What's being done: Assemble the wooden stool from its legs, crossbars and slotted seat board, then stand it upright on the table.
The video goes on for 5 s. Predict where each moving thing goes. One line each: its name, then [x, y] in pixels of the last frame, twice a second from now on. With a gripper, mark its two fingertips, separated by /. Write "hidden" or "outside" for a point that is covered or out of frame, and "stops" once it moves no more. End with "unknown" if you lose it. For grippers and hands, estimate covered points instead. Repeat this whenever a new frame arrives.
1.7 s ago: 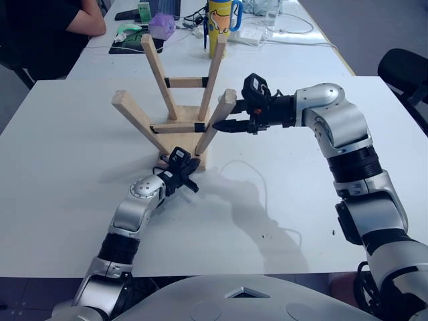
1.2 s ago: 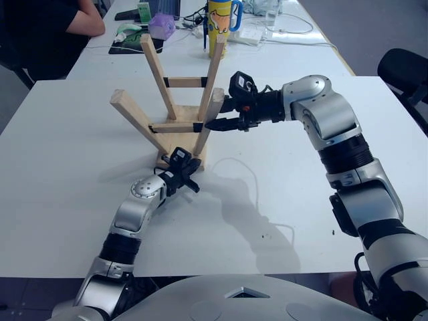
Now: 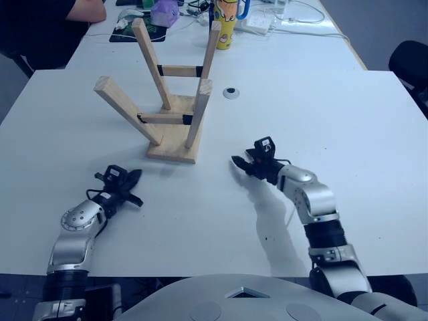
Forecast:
wooden stool: [166, 98] [179, 98] [191, 97] [204, 102] [211, 106] stops
left gripper: [142, 170]/[139, 174] [155, 159]/[154, 164] [169, 147]/[169, 153] [179, 149]/[178, 155] [173, 138]/[173, 144] [151, 106]/[153, 112] [146, 93]/[147, 99] [149, 99]/[150, 105] [152, 105]/[153, 110] [176, 127]/[175, 132] [213, 160]/[210, 165]
right gripper: [231, 157]/[245, 150] [227, 154]/[238, 149] [222, 151]/[230, 148] [228, 158]/[233, 155] [253, 150]/[254, 146] [291, 113]/[293, 107] [300, 94]/[303, 87] [284, 107]/[286, 100] [267, 119]/[270, 114] [250, 143]/[252, 138] [233, 174]/[235, 170]

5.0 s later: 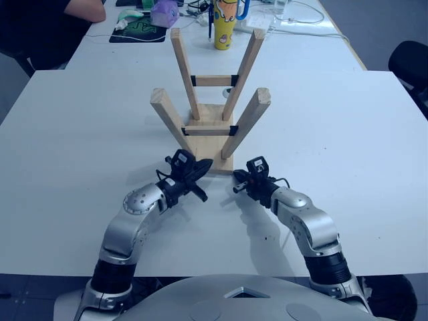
wooden stool: [211, 107] [209, 107] [207, 107] [206, 106] [205, 106] [204, 105] [209, 106] [218, 109] [227, 112] [225, 113] [223, 117]
left gripper: [213, 160]/[210, 165] [210, 160]/[207, 165] [207, 161]/[204, 166] [203, 159]/[200, 163] [198, 155]/[195, 159] [194, 151]/[190, 155] [188, 151]/[185, 155] [182, 153]/[180, 158] [175, 155]/[174, 160] [178, 157]/[177, 162] [175, 163]/[173, 169]
right gripper: [233, 174]/[235, 170] outside outside outside outside [245, 122]/[249, 117] [248, 135]/[251, 130] [252, 157]/[255, 152] [257, 179]/[258, 175] [272, 161]/[274, 156] [265, 165]/[266, 160]

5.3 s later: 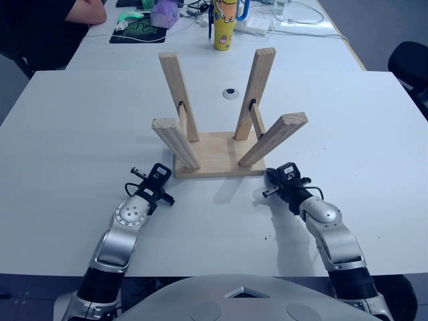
wooden stool: [222, 120] [222, 120] [221, 110] [219, 120] [219, 120] [221, 116] [224, 107] [218, 96] [205, 84] [192, 72] [190, 69]
left gripper: [171, 171]/[169, 175] [174, 169]/[174, 174] [165, 150]/[165, 156] [162, 134]/[162, 140] [163, 143]/[164, 149] [164, 144]/[165, 150] [163, 130]/[164, 136] [165, 109]/[166, 115] [169, 82]/[169, 89] [173, 56]/[173, 63] [200, 95]/[198, 100]
right gripper: [265, 173]/[267, 168] [265, 175]/[266, 170] [270, 157]/[271, 152] [274, 144]/[276, 138] [270, 152]/[273, 145] [267, 155]/[270, 149] [264, 153]/[269, 146] [261, 133]/[265, 125] [257, 100]/[259, 93] [253, 68]/[253, 61] [238, 98]/[238, 92]

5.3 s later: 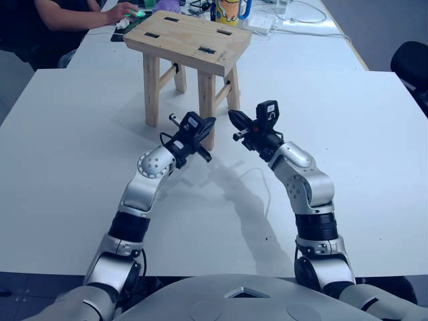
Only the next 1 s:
wooden stool: [189, 68] [181, 60] [177, 57]
left gripper: [216, 118]/[213, 123] [214, 89]/[211, 94] [206, 95]/[205, 100]
right gripper: [229, 116]/[229, 110] [227, 113]/[227, 108] [242, 109]/[243, 104]

